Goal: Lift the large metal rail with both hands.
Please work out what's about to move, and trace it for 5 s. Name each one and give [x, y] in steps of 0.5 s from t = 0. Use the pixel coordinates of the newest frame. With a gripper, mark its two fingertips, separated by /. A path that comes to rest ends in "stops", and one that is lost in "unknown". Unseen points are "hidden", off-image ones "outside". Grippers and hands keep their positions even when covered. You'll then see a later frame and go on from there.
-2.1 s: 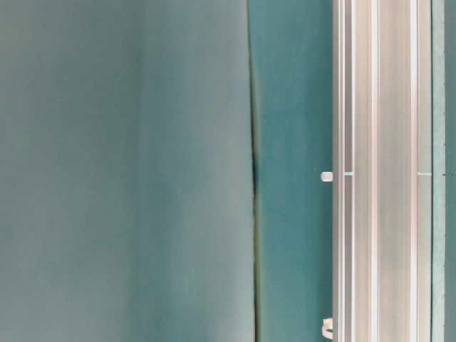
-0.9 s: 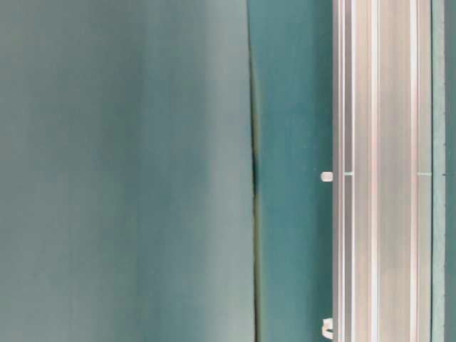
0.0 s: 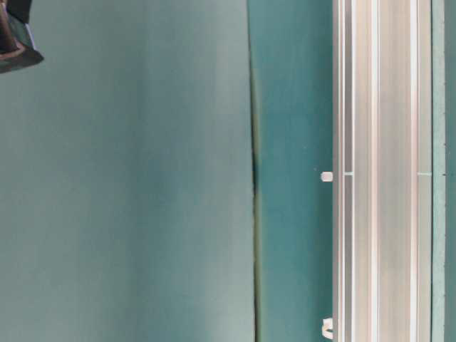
large metal rail: [382, 174] [382, 174] [382, 174] [382, 174] [382, 174] [381, 174] [370, 171] [354, 167] [256, 160] [149, 154] [39, 154]
right gripper: outside outside outside [381, 2]/[392, 0] [384, 6]/[394, 0] [384, 4]/[395, 0] [376, 1]/[387, 0] [363, 0]/[373, 0] outside outside outside

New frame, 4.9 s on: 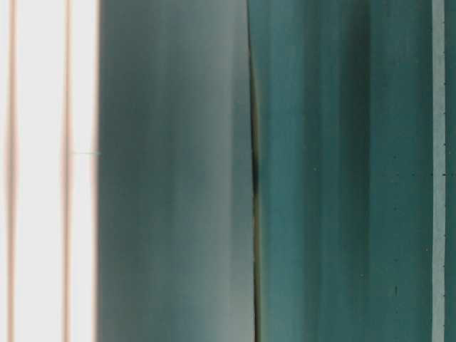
large metal rail: [39, 154] hidden hidden hidden hidden hidden hidden [238, 187] [287, 183] [343, 181] [362, 177]
right gripper: outside outside outside outside outside outside outside [248, 9]/[256, 0] [296, 10]/[306, 0] [356, 12]/[366, 0] [378, 7]/[389, 0]

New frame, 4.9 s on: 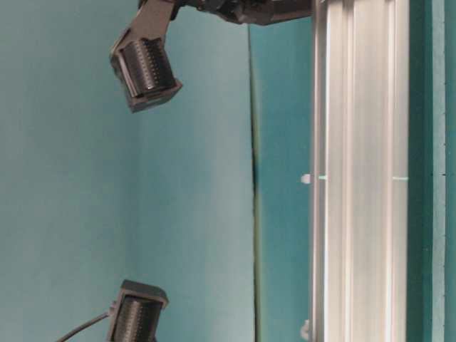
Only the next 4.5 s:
large metal rail: [359, 177] [370, 175] [381, 172] stops
right gripper: [376, 8]/[387, 0] [385, 6]/[396, 0] [395, 4]/[405, 0] [394, 3]/[404, 0] [394, 2]/[404, 0] [358, 2]/[366, 0] [299, 4]/[302, 0] [212, 11]/[210, 0] [118, 19]/[111, 0] [61, 24]/[50, 0]

